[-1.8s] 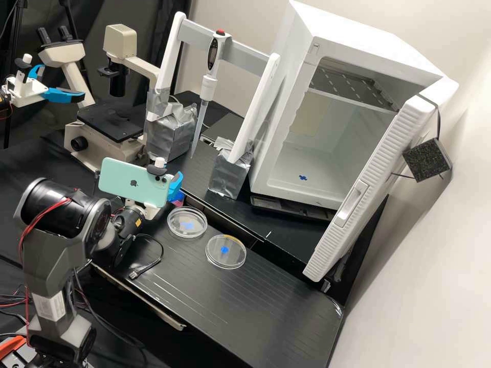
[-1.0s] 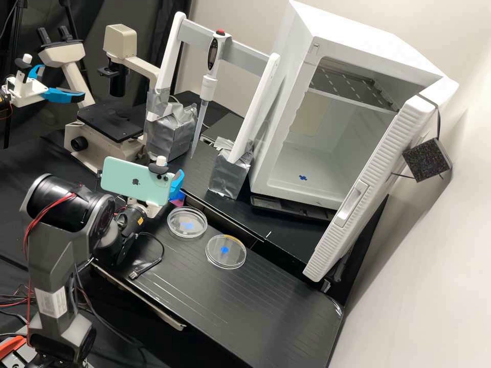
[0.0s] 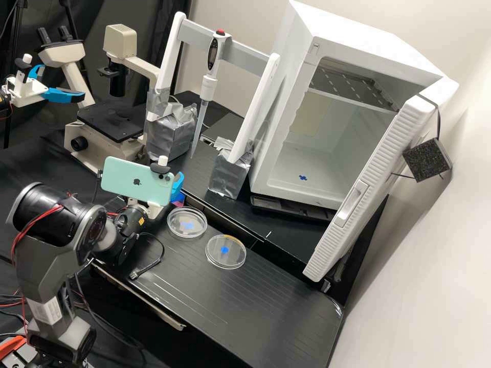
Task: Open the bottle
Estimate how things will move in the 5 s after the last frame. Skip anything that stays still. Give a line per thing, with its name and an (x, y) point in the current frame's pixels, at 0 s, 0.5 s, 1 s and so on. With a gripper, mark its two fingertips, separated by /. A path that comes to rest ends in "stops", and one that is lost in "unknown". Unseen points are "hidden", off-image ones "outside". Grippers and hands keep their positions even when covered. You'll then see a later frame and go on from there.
robot's right gripper: (179, 171)/(171, 168) (202, 183)/(143, 162) (206, 171)/(145, 147) (199, 179)/(138, 157) (194, 188)/(134, 167) (175, 175)/(167, 172) stops

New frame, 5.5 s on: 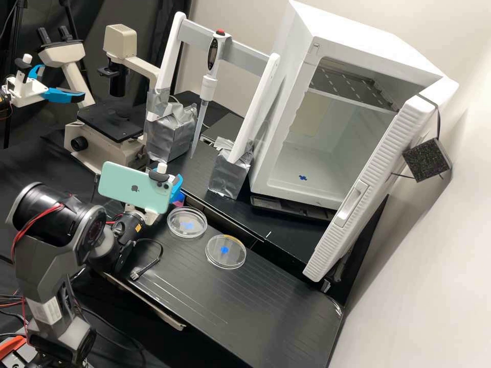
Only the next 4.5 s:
white bottle cap: (170, 181) (170, 179) (173, 176) (174, 179) (169, 186) (161, 187) (154, 189) (150, 190) (150, 192) hidden
robot's right gripper: (176, 175)/(168, 171) (179, 174)/(170, 171) (183, 171)/(175, 168) (183, 173)/(174, 169) (176, 180)/(167, 176) (160, 179)/(151, 176) (159, 179)/(150, 176) (158, 185)/(149, 183) (184, 195)/(118, 178) (200, 190)/(135, 162)

